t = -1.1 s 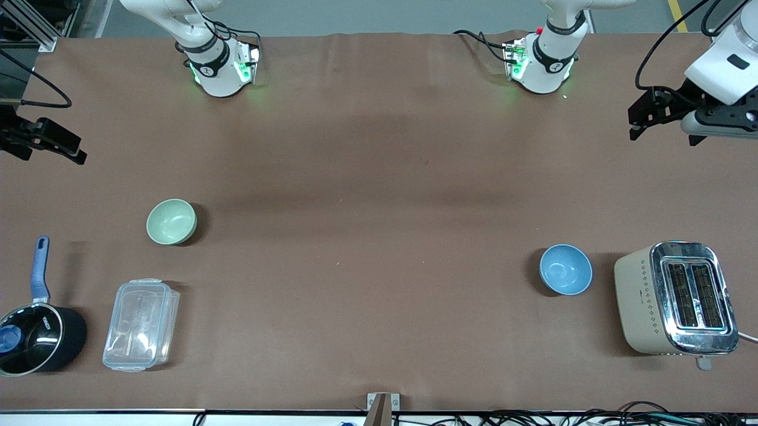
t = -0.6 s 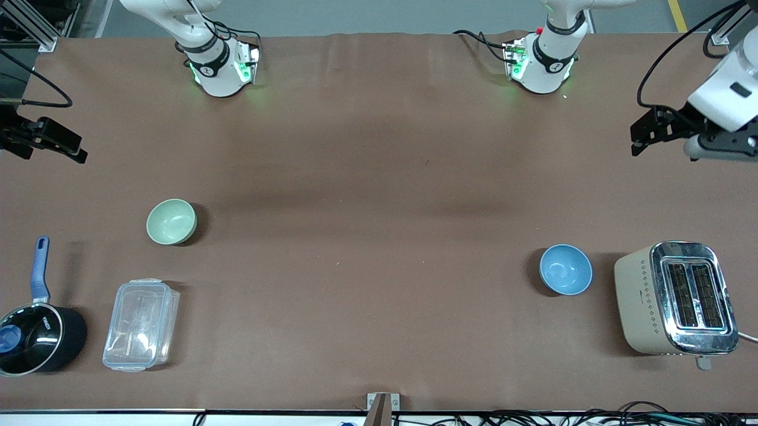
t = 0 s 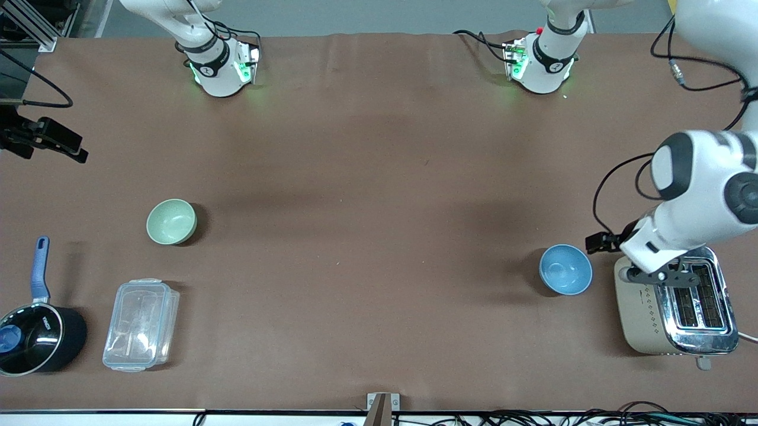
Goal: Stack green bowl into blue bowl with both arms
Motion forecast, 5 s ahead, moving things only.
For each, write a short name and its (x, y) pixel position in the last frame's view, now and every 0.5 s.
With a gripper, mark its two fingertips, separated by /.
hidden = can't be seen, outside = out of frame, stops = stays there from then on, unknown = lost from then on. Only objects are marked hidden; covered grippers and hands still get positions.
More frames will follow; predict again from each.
green bowl: (172, 221) (172, 221) (172, 221) (172, 221) (175, 219) (181, 214) (187, 208) (288, 207) (338, 217) (349, 219) (352, 218)
blue bowl: (566, 270) (564, 269) (521, 259) (477, 249) (435, 240) (395, 231) (355, 221) stops
robot's left gripper: (592, 250)/(631, 253) (579, 263)/(608, 264) (578, 263)/(587, 263) (535, 261)/(537, 260) (428, 223)/(429, 223) (373, 213)/(377, 212) (379, 237)/(405, 231) (519, 248)/(562, 242) (620, 191)/(673, 192) (616, 146)/(667, 145) (615, 139)/(665, 138)
robot's right gripper: (34, 155)/(84, 158) (76, 207)/(117, 207) (116, 218)/(149, 217) (133, 225)/(164, 224) (150, 225)/(164, 224) (148, 218)/(150, 218) (165, 208)/(167, 208) (269, 203)/(270, 203) (322, 210)/(324, 210) (330, 212)/(332, 213) (333, 212)/(334, 212)

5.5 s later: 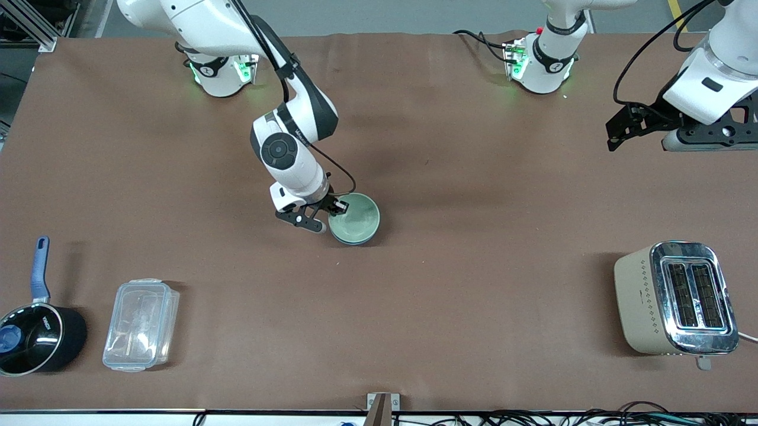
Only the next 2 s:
robot's right gripper: (333, 212)/(335, 212) (329, 213)/(336, 215) (299, 204)/(328, 215) (192, 189)/(229, 204) (32, 156)/(77, 167)

